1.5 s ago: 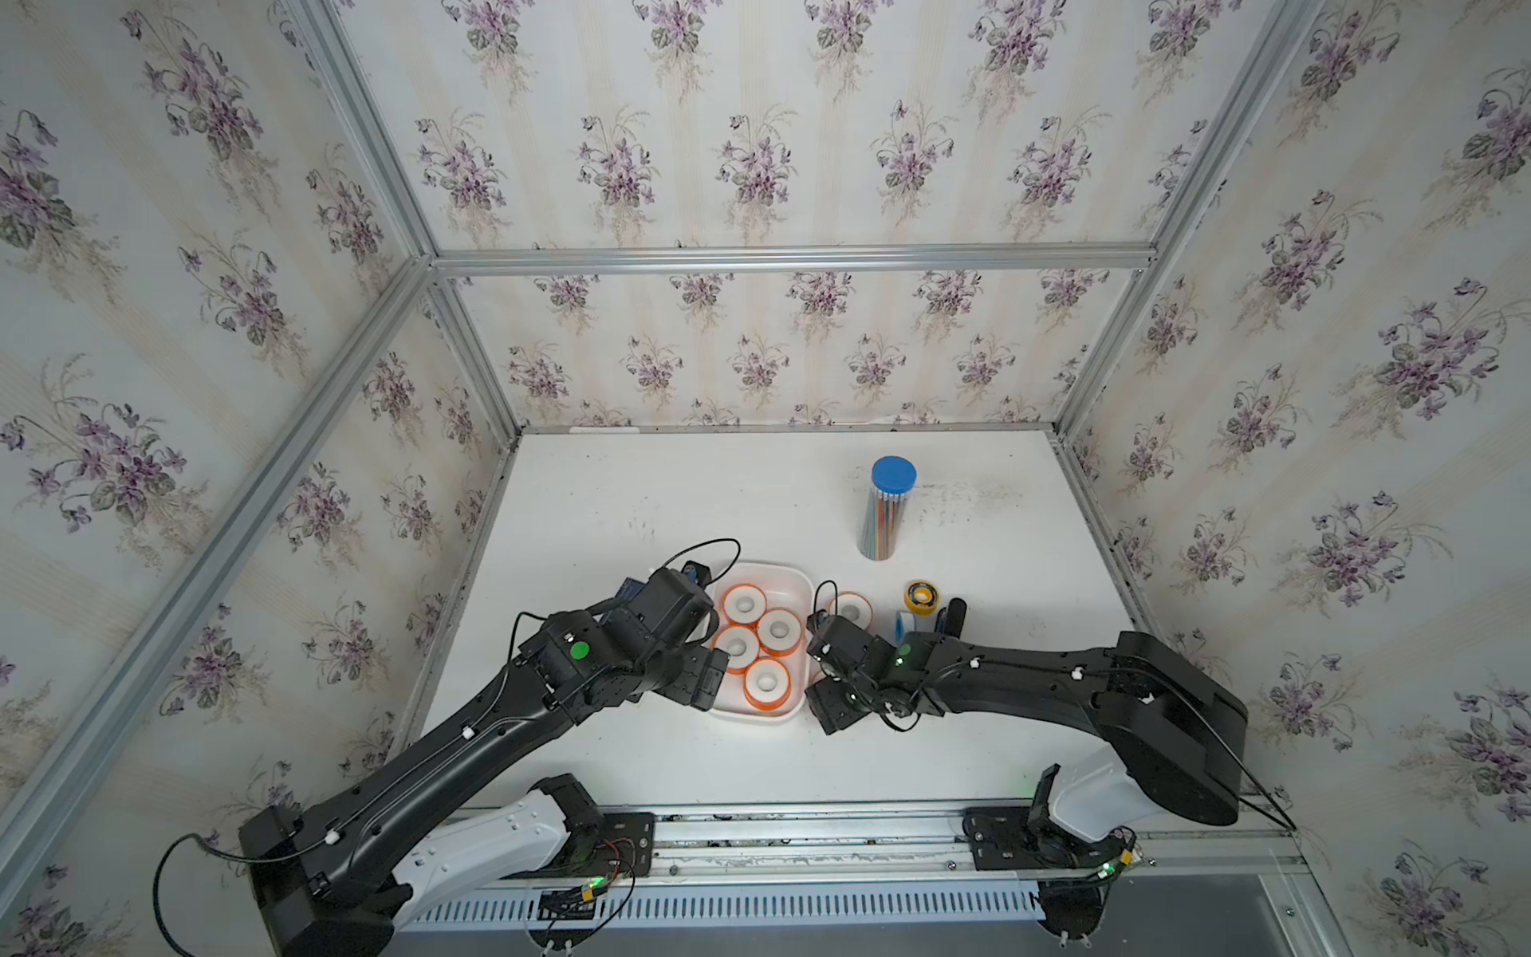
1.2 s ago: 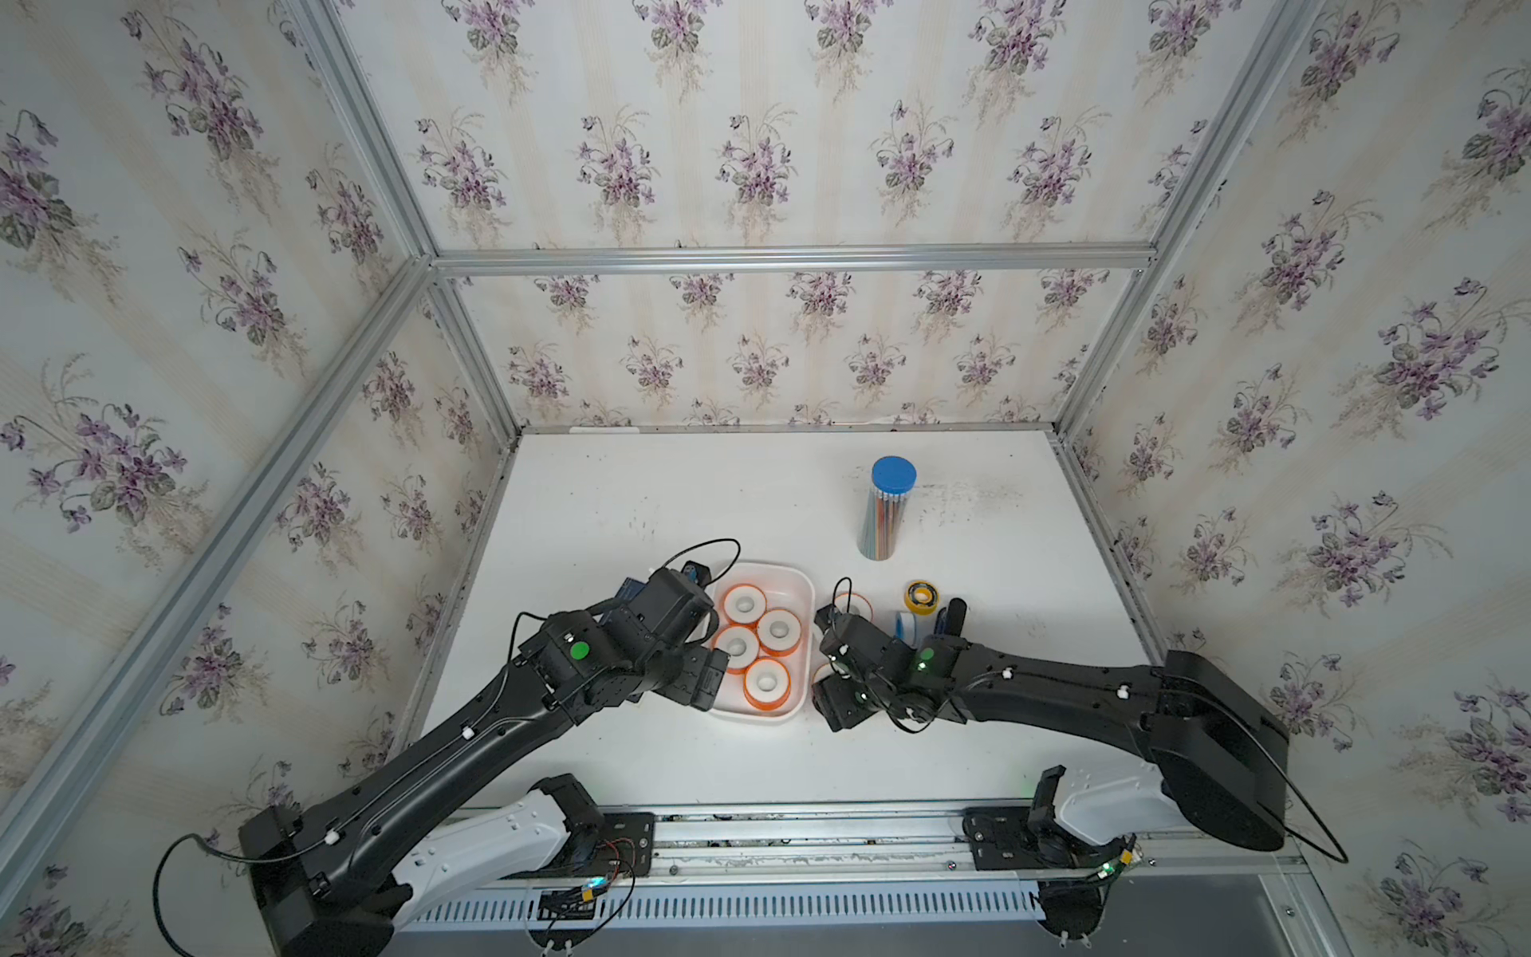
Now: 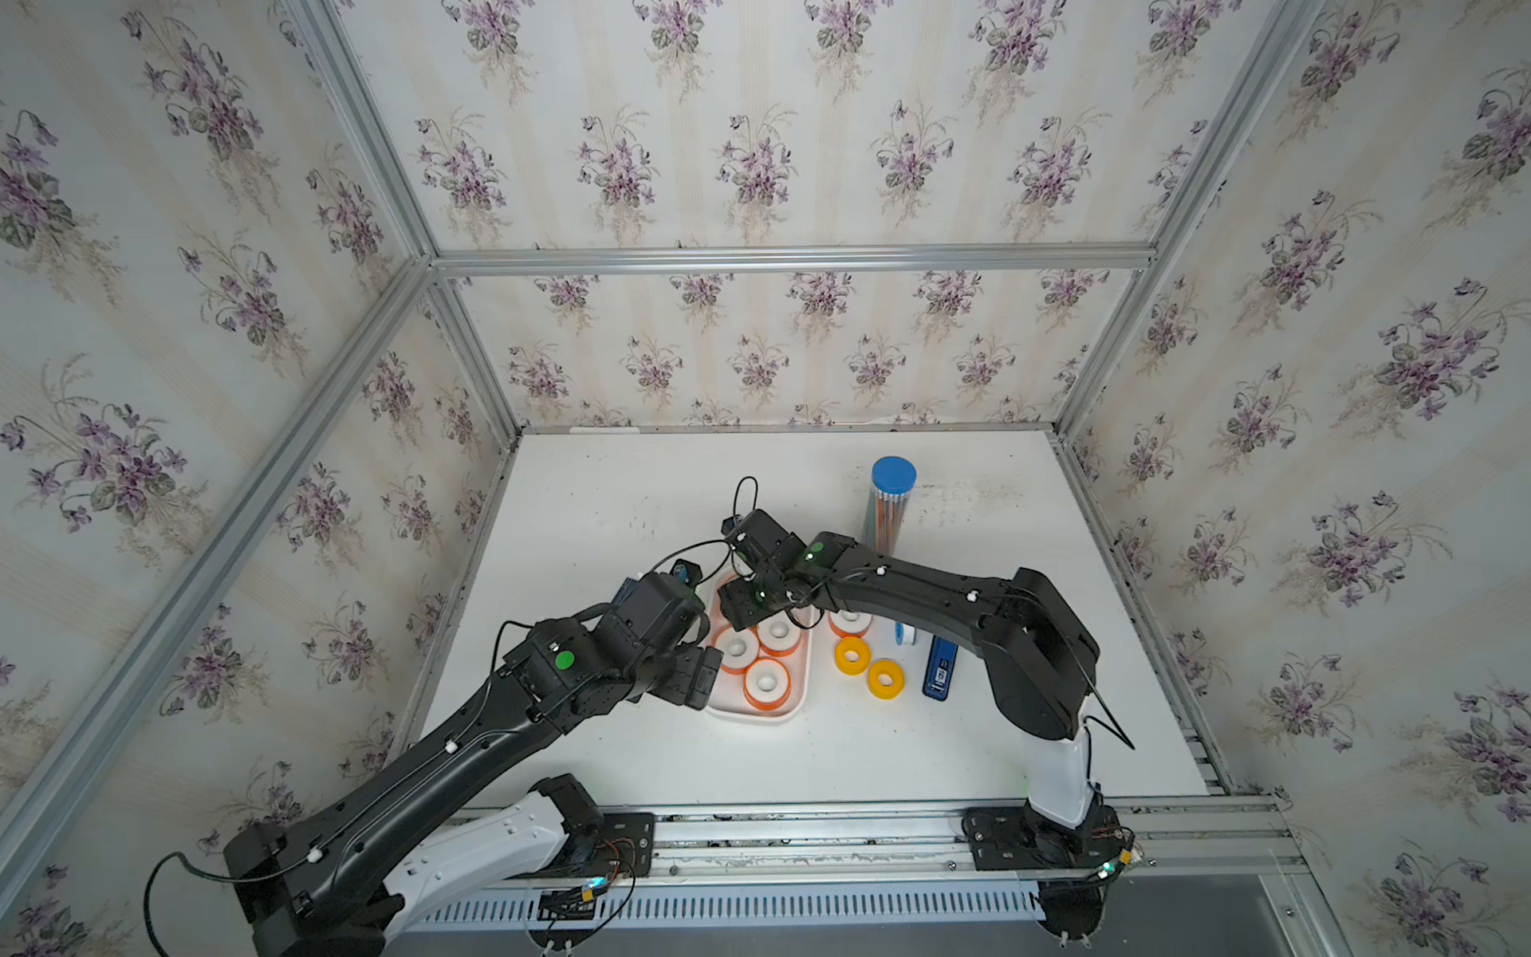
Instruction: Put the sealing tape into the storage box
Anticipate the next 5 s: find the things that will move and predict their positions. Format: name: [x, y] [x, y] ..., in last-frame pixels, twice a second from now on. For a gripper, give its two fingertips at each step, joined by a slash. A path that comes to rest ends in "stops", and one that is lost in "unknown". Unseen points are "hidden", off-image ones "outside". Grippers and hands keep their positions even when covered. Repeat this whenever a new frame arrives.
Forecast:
robot's left gripper: [651, 642]/[713, 666] [651, 642]/[713, 667] [651, 642]/[713, 667] [650, 642]/[712, 666] [685, 629]/[744, 656] [793, 591]/[842, 617] [835, 587]/[878, 614] [833, 591]/[875, 618] stops
robot's right gripper: [723, 611]/[760, 592] [724, 610]/[760, 592] [722, 612]/[763, 591] [740, 590]/[787, 569] [877, 606]/[925, 603] [932, 630]/[978, 640] stops

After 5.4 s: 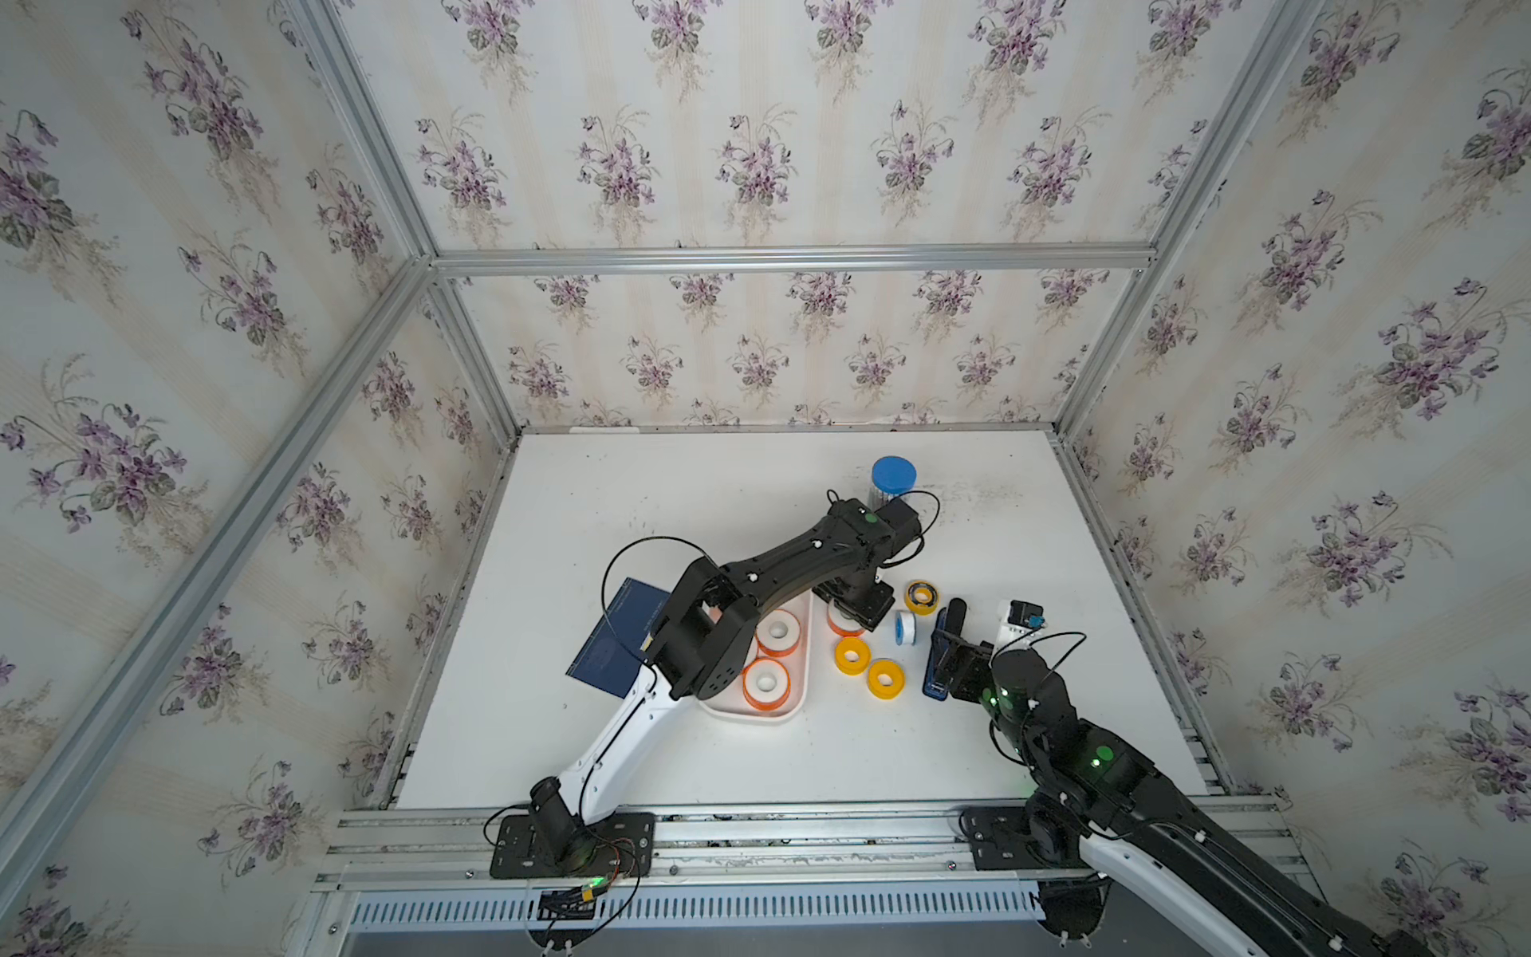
orange and white tape roll: [849, 612] [840, 596] hidden [780, 622] stops
robot's left gripper: [836, 603]/[870, 625] [828, 579]/[863, 602] [759, 615]/[796, 640] [762, 604]/[788, 636] [770, 609]/[784, 646] [775, 609]/[787, 645] [773, 610]/[784, 646] [774, 607]/[787, 649] [781, 591]/[798, 641] [718, 547]/[767, 593] [626, 621]/[691, 650]
robot's right gripper: [935, 634]/[980, 645] [935, 634]/[980, 645] [935, 634]/[980, 645] [935, 633]/[980, 645] [934, 633]/[979, 644] [934, 633]/[979, 645] [934, 633]/[979, 645] [934, 634]/[979, 645] [933, 634]/[979, 645] [924, 629]/[974, 639] [891, 613]/[943, 614]

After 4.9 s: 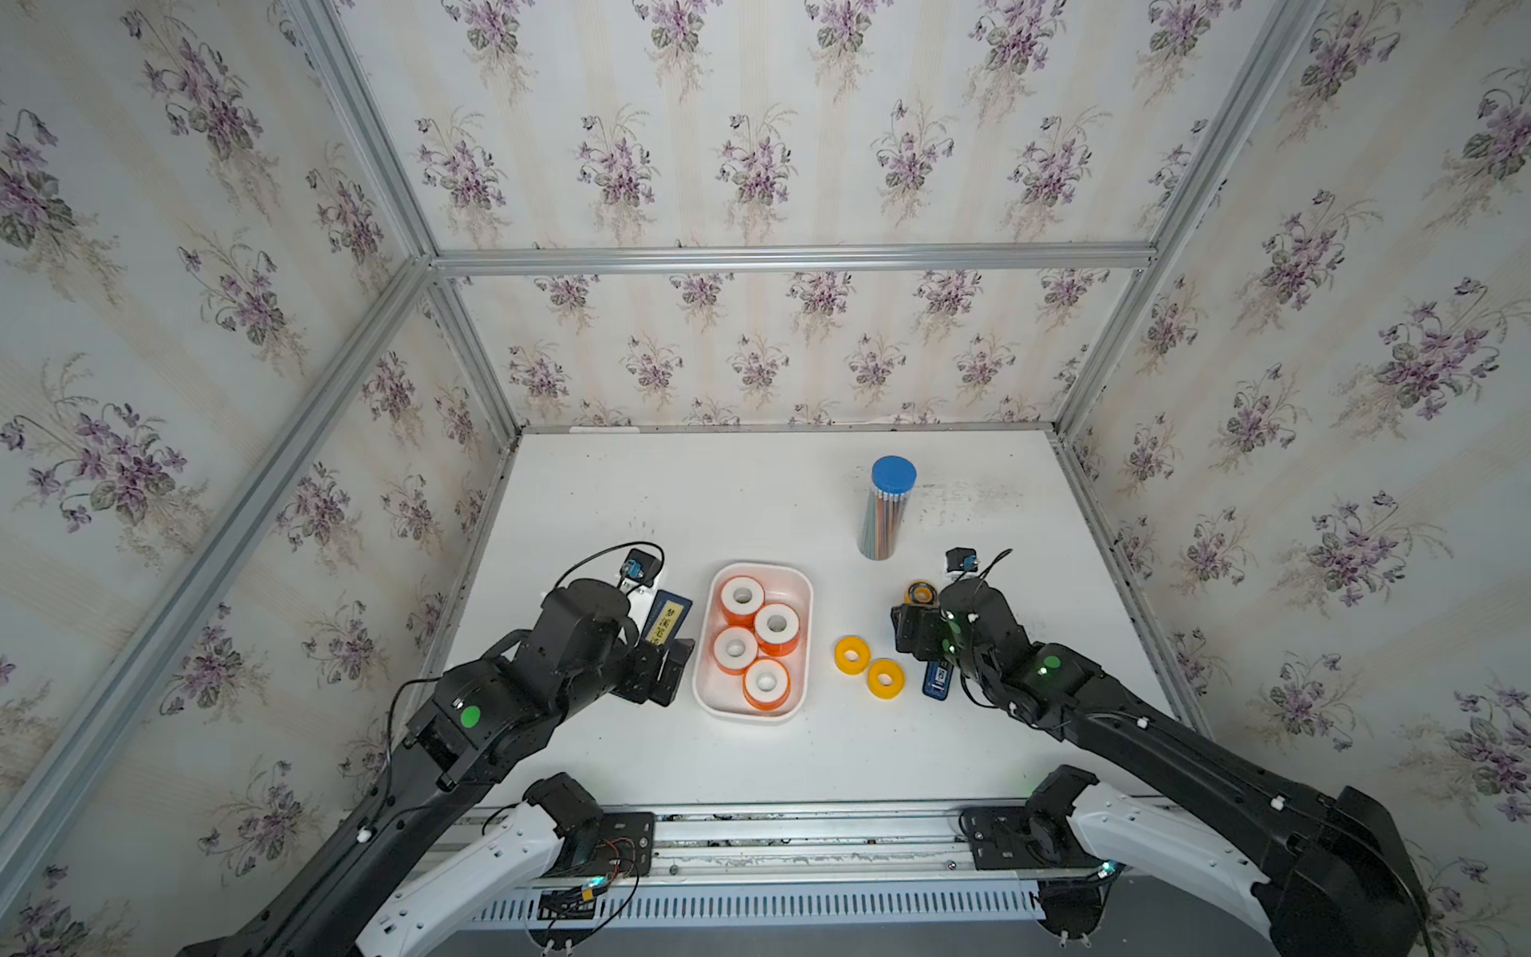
blue tape roll: hidden hidden hidden hidden [828, 603] [729, 642] [726, 651] [723, 653] [724, 649] [734, 646] [737, 646]
robot's right gripper: [894, 612]/[945, 615] [884, 619]/[932, 619] [887, 623]/[920, 623] [895, 616]/[910, 616] [817, 599]/[830, 596] [721, 635]/[733, 632] [715, 649]/[727, 646] [712, 651]/[726, 648] [710, 641]/[739, 632] [720, 621]/[751, 609] [857, 578]/[888, 577]

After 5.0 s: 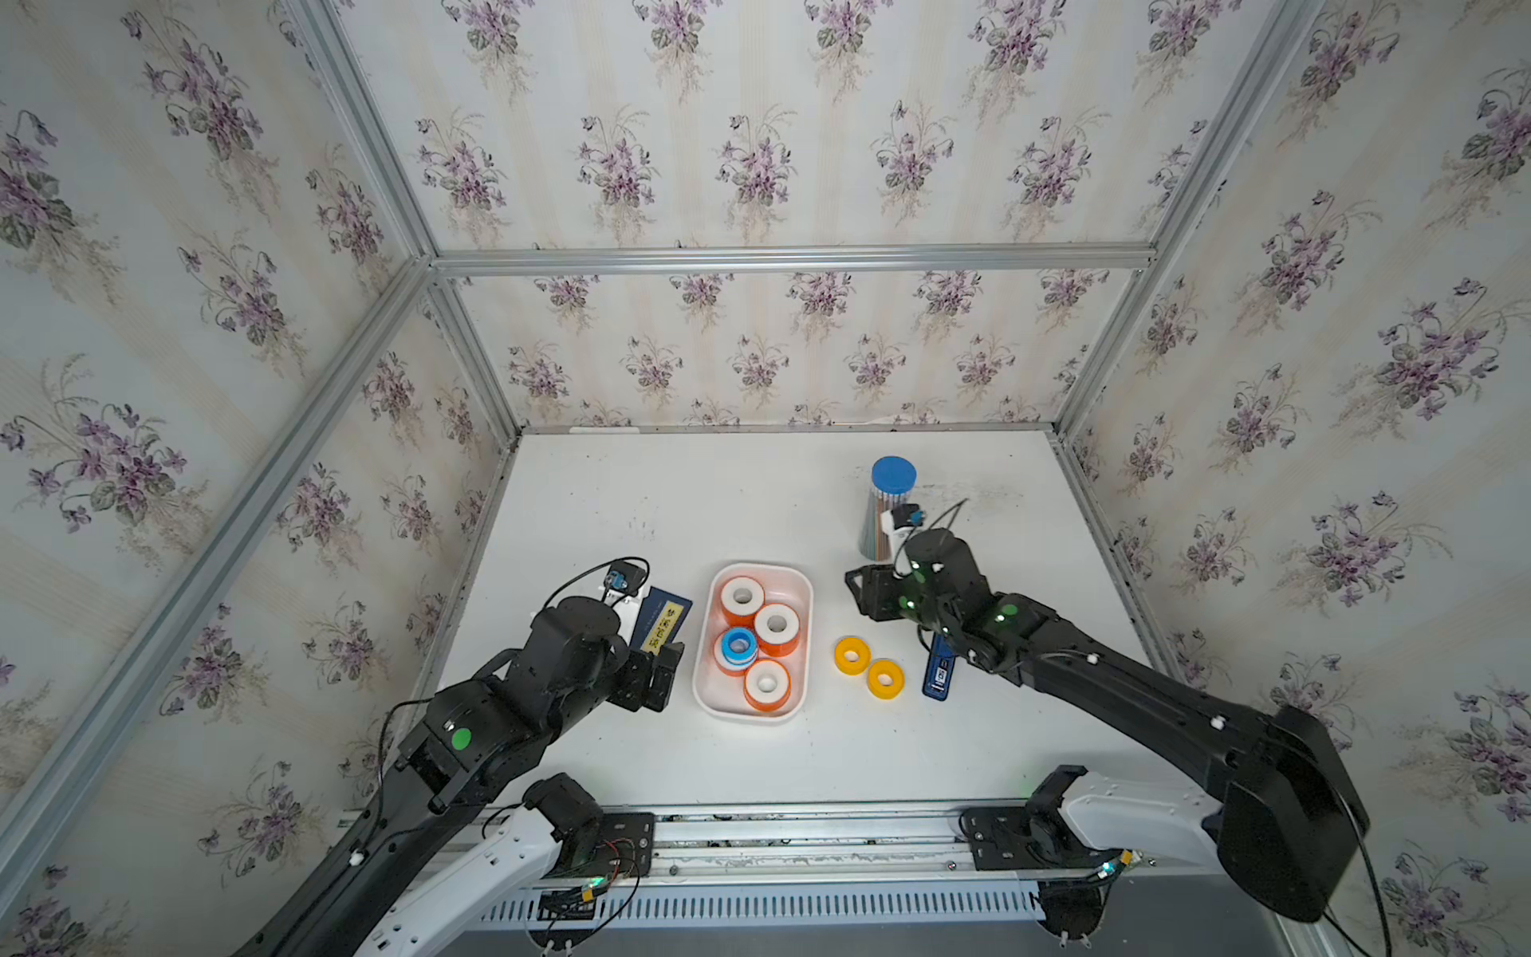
robot's left gripper: [616, 623]/[682, 648] [718, 614]/[766, 645] [829, 605]/[861, 652] [845, 623]/[865, 668] [840, 635]/[855, 680] [844, 639]/[857, 680] [846, 638]/[856, 670] [836, 618]/[850, 652] [770, 648]/[788, 682] [760, 665]/[781, 697] [757, 669]/[779, 701]
robot's right gripper: [845, 578]/[875, 576] [940, 618]/[974, 626] stops

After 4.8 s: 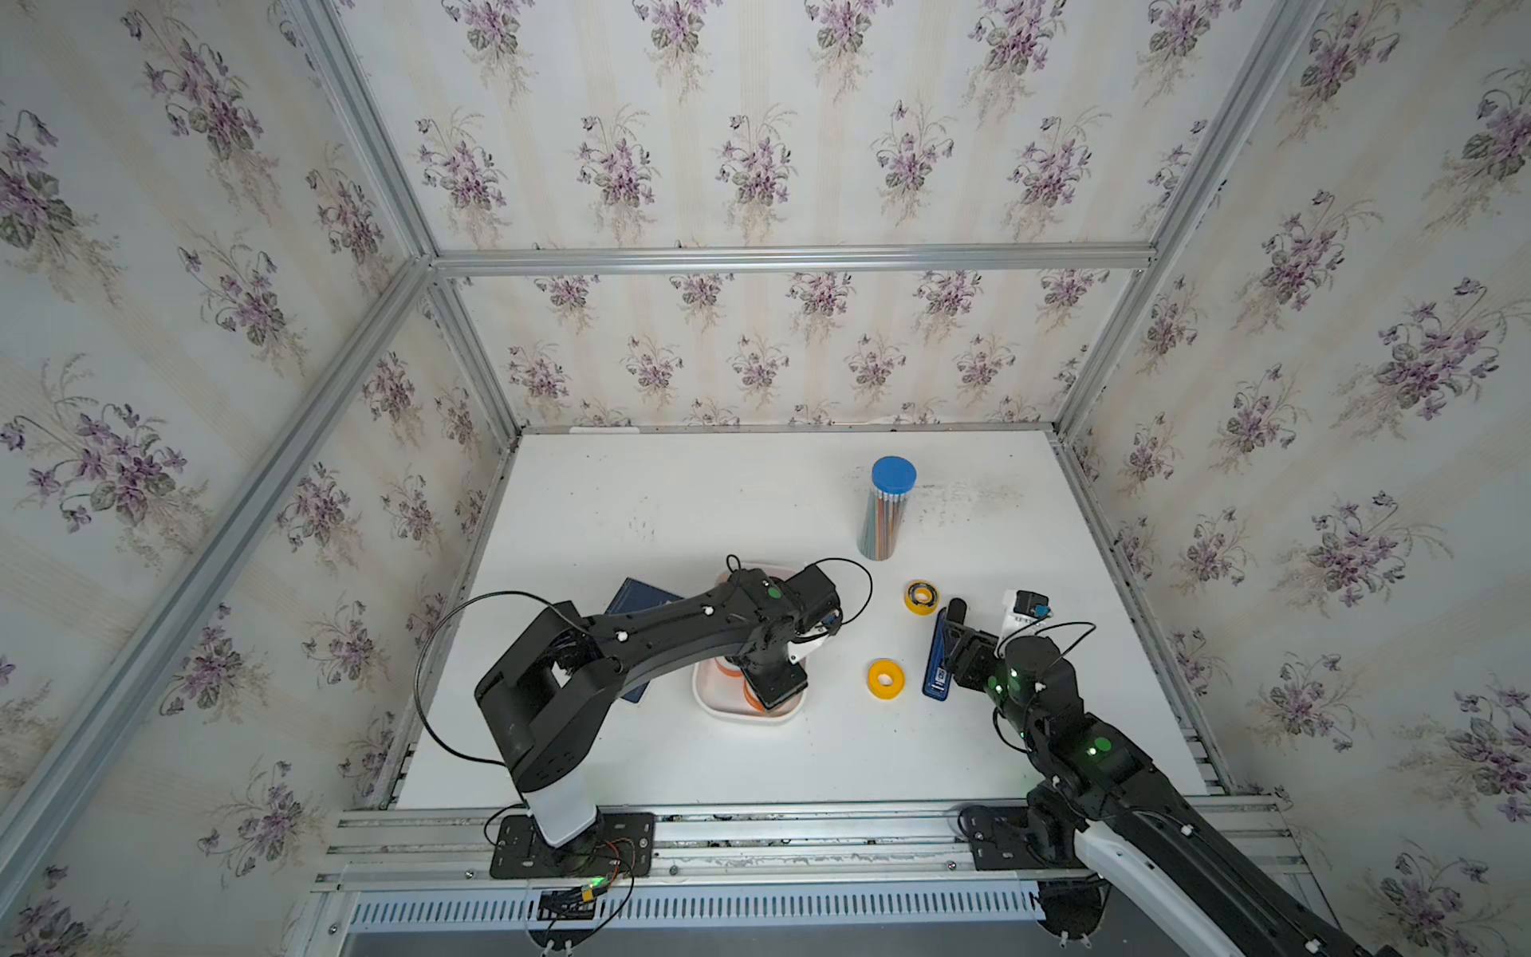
robot's left gripper: [759, 670]/[780, 702] [756, 665]/[778, 696] [753, 665]/[777, 698] [750, 639]/[778, 673] [677, 637]/[724, 675] [658, 638]/[710, 673] stops
robot's right gripper: [945, 625]/[978, 635] [945, 625]/[978, 634] [944, 625]/[977, 634] [941, 626]/[978, 636] [913, 627]/[949, 633] [864, 671]/[906, 665] [866, 687]/[910, 678] [867, 687]/[902, 679] [861, 680]/[893, 673] [817, 622]/[849, 613] [747, 592]/[778, 581]

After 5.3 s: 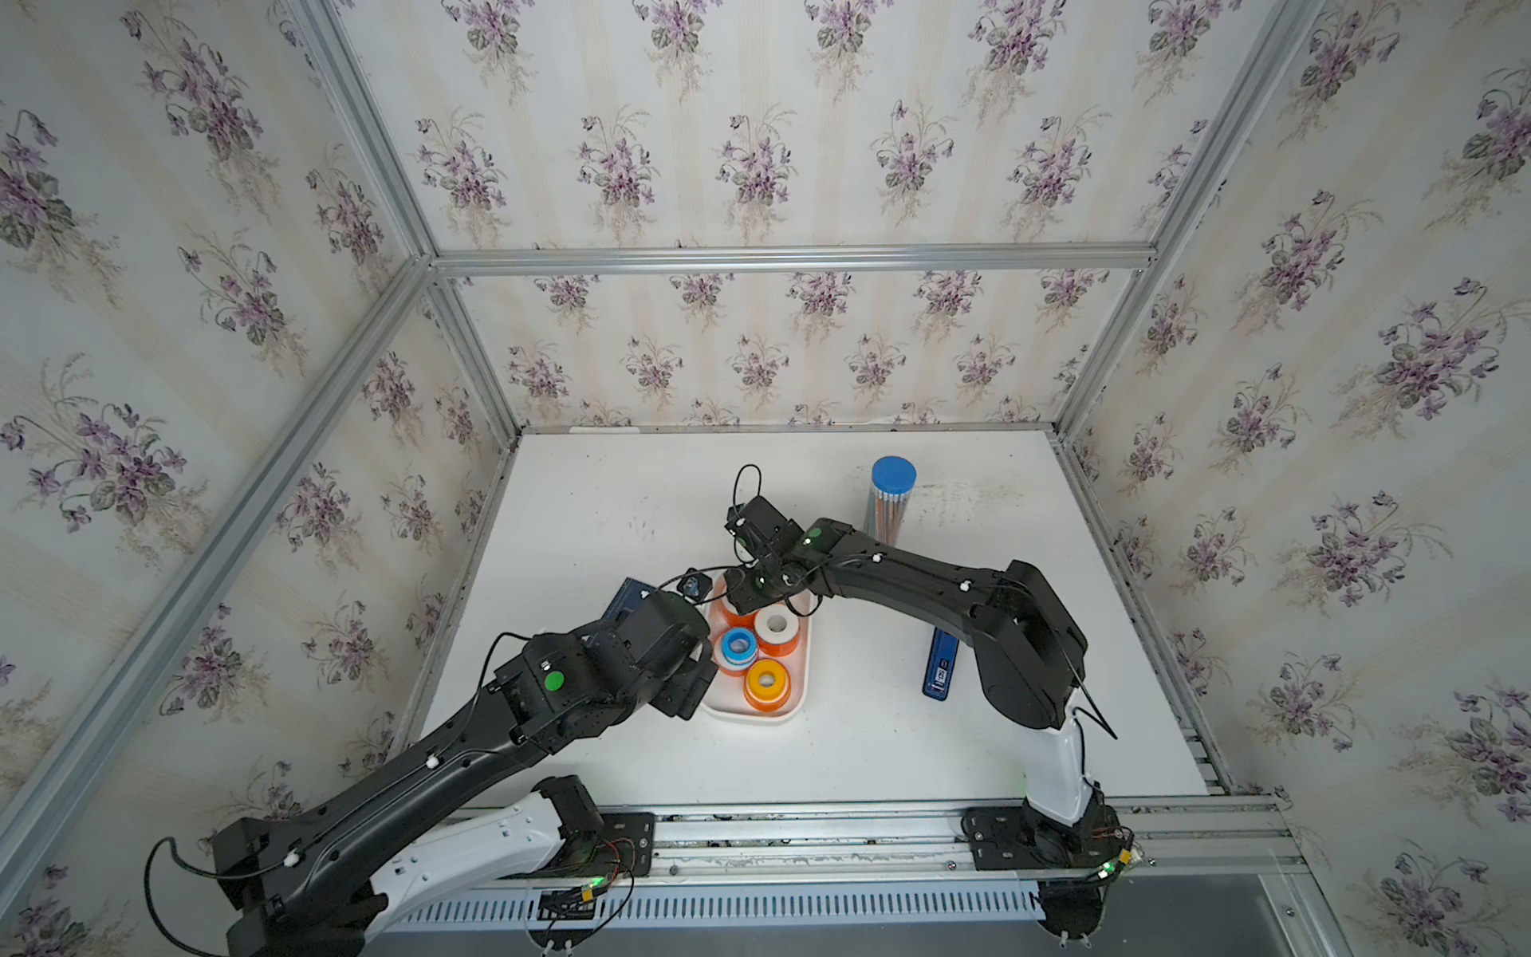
robot's left gripper: [651, 634]/[705, 668] [652, 635]/[706, 668] [652, 634]/[706, 669] [651, 634]/[706, 668] [693, 642]/[740, 675] [832, 619]/[871, 649] [887, 602]/[921, 626] [893, 597]/[923, 619] [900, 592]/[934, 616] stops
robot's right gripper: [730, 596]/[760, 584] [727, 602]/[757, 589] [725, 602]/[760, 586] [760, 582]/[797, 567] [901, 623]/[940, 620] [962, 632]/[993, 644] stops

